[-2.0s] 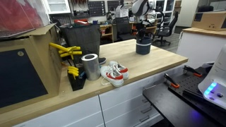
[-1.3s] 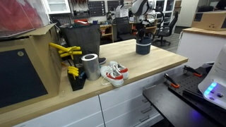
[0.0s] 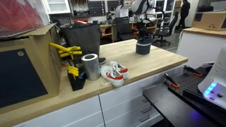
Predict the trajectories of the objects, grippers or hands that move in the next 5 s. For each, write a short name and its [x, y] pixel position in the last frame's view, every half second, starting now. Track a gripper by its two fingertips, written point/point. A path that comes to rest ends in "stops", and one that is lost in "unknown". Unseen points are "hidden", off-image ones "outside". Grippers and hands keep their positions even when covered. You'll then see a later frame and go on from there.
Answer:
gripper: [143, 42]/[142, 42] [143, 42]/[142, 42] [140, 41]/[140, 41] [141, 42]/[140, 42] [141, 42]/[140, 43] [141, 42]/[140, 43] [141, 42]/[141, 42] [142, 42]/[141, 43] [142, 43]/[141, 43] [143, 42]/[141, 44] [145, 36]/[141, 40]

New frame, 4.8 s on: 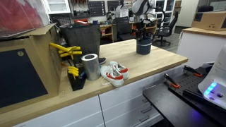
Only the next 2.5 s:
gripper: [144, 39]/[140, 42] [147, 33]/[143, 37] [150, 28]/[145, 32] [155, 18]/[148, 20] [153, 13]/[144, 15] [152, 10]/[142, 12]

